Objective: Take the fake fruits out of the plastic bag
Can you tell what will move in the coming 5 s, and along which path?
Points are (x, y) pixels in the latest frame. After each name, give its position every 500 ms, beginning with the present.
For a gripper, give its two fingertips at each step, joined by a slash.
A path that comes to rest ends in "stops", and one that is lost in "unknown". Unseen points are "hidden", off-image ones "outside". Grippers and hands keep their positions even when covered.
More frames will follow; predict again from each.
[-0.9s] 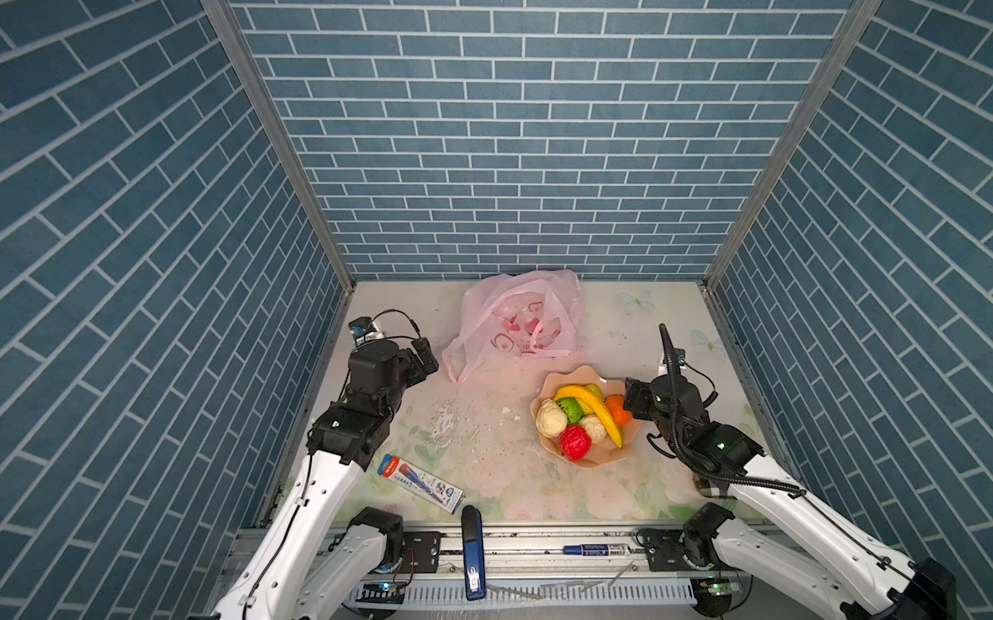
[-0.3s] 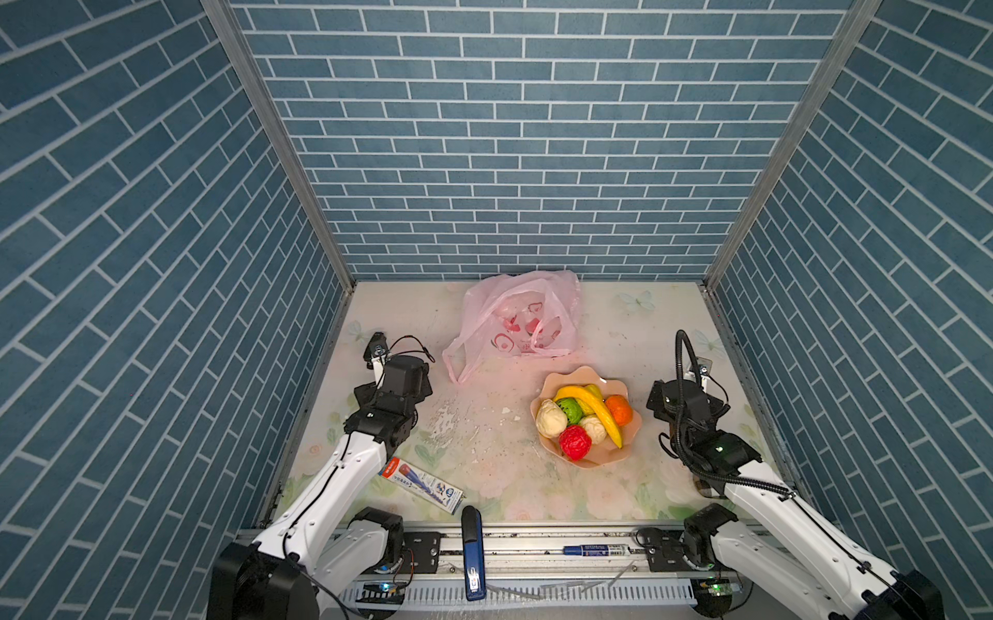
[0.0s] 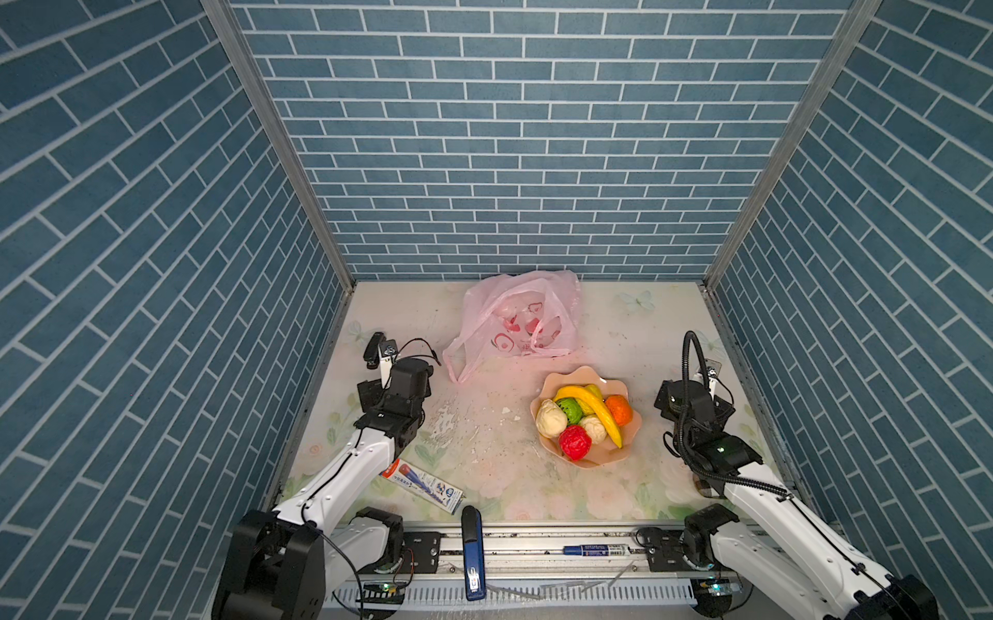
robot's left gripper: (369, 382)/(410, 371) (380, 370)/(420, 366) stops
robot's right gripper: (673, 383)/(713, 397) (681, 381)/(721, 396) (688, 376)/(729, 391) (695, 383)/(737, 401) (695, 379)/(735, 396) (687, 370)/(725, 386) (672, 372)/(709, 382) (668, 366)/(705, 375) stops

